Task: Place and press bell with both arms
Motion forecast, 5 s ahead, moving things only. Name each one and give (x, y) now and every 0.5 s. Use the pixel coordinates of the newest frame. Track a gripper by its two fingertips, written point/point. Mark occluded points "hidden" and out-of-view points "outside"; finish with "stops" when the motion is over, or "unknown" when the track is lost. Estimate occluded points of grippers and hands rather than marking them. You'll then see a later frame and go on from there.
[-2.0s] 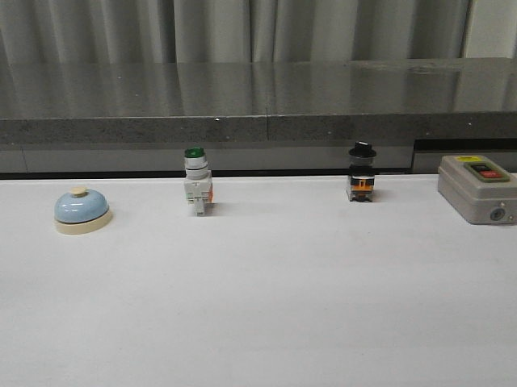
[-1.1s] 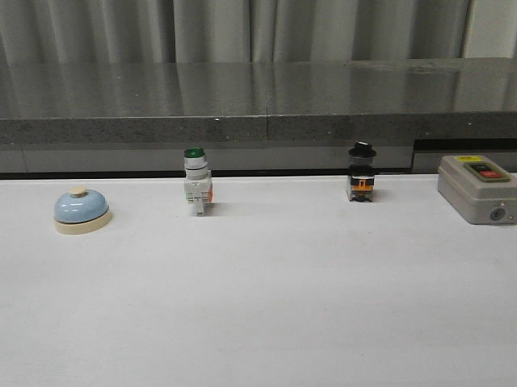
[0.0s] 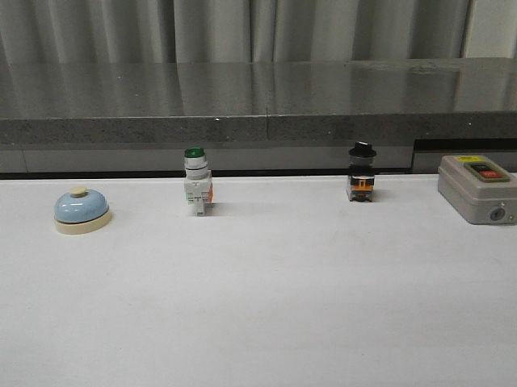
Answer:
blue bell with cream base: (82, 211) (82, 211) (82, 211) (82, 211) (82, 211) (82, 211) (81, 211) (78, 212) (74, 202) (106, 165) (218, 191)
robot's left gripper: outside outside outside outside (10, 136)/(60, 135) (46, 182)/(91, 182) (56, 202)/(100, 202) (59, 217)/(99, 218) (52, 212)/(88, 213) (82, 167)/(120, 167) (210, 193)/(247, 200)

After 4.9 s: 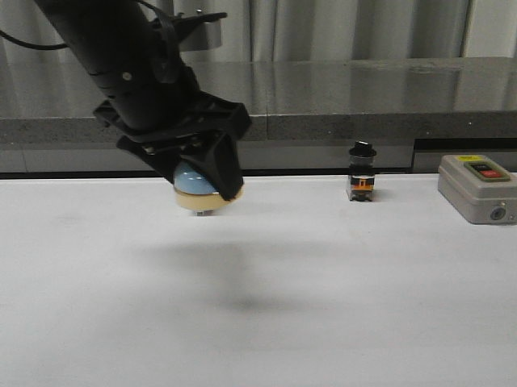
blue bell with cream base: (207, 184) (262, 217) (271, 233) (271, 239) stops
robot's left gripper: (188, 184)/(225, 190) (261, 217)/(297, 228) (260, 226)/(298, 240) (256, 228)/(299, 244) (261, 183)/(305, 195) (174, 98)/(219, 101) outside/(45, 30) outside stops

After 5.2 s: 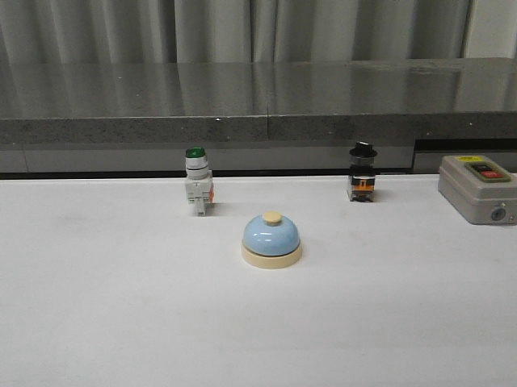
robot's right gripper: outside outside outside outside outside outside outside outside outside (359, 160)/(359, 160) (286, 187)/(286, 187)

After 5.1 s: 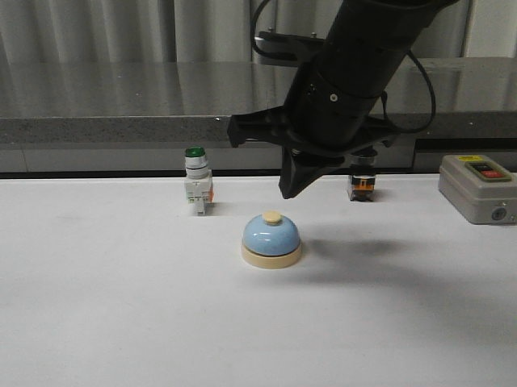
robot's right gripper: (285, 190)/(285, 190) (269, 200)/(269, 200) (269, 213)/(269, 213) (312, 112)/(312, 112) outside outside stops

